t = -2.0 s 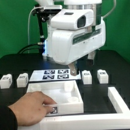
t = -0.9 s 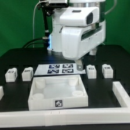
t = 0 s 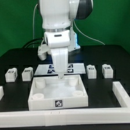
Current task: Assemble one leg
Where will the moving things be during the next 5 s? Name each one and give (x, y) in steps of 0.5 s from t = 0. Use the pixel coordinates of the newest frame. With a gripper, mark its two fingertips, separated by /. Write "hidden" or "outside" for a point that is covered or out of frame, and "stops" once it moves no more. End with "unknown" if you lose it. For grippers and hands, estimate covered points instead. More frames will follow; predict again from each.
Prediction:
white square tabletop: (58, 92) (58, 92) (58, 91) (67, 94) (76, 96) (85, 98) (89, 98) stops
robot gripper: (61, 79)/(62, 68) (59, 86)/(59, 74) (59, 82)/(59, 79) (68, 85)/(67, 80) (76, 87)/(76, 82) (84, 88)/(84, 84) (88, 88)/(88, 84) (89, 91)/(87, 80) (89, 91)/(87, 79) (92, 78)/(94, 67) (100, 68)/(114, 60)

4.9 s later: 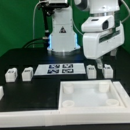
white table leg with tags: (108, 71) (108, 71) (108, 71) (108, 71) (108, 71) (108, 71) (108, 71) (111, 71) (110, 69) (109, 62) (108, 43)
robot gripper: (100, 69)/(113, 60) (97, 68)/(118, 61) (99, 66)/(124, 62) (99, 67)/(124, 63) (99, 69)/(123, 66) (99, 71)/(122, 69) (100, 73)/(120, 71) (105, 72)/(116, 71) (104, 70)/(115, 69) (104, 63)/(115, 62) (102, 44)/(117, 42)

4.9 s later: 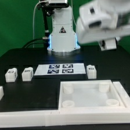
white table leg with tags: (108, 43) (109, 39) (108, 48) (106, 52) (108, 69) (112, 82) (113, 87) (113, 91) (114, 91) stops
robot gripper: (103, 45)/(117, 43) (102, 39)/(117, 37) (99, 45)/(118, 41) (96, 47)/(116, 44) (98, 65)/(118, 61) (103, 78)/(122, 74) (104, 83)/(123, 79) (104, 87)/(123, 84) (101, 89)/(126, 83) (98, 89)/(129, 82) (98, 86)/(129, 77)

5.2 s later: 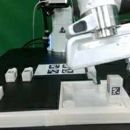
robot gripper: (98, 84)/(129, 76) (97, 88)/(129, 80) (97, 88)/(129, 80) (98, 89)/(129, 81) (99, 91)/(129, 83) (102, 90)/(127, 85) (105, 88)/(123, 88) (105, 86)/(121, 91) (105, 85)/(123, 94) (104, 84)/(129, 92) (102, 88)/(129, 87)

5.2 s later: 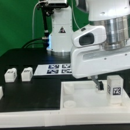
robot gripper: (101, 90)/(129, 84) (103, 88)/(124, 89) (104, 87)/(120, 91) (101, 87)/(125, 90) (99, 87)/(129, 88) (102, 89)/(128, 86) (105, 89)/(125, 88) (108, 86)/(122, 91) (110, 84)/(120, 94) (109, 83)/(125, 94) (103, 86)/(129, 91)

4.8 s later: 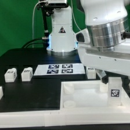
robot gripper: (105, 83)/(129, 92) (100, 89)/(129, 88) (105, 89)/(123, 88) (104, 89)/(122, 88) (103, 88)/(121, 89) (104, 86)/(120, 89) (106, 85)/(119, 90) (106, 84)/(120, 91) (103, 87)/(126, 92) (100, 90)/(129, 88) (105, 89)/(129, 85)

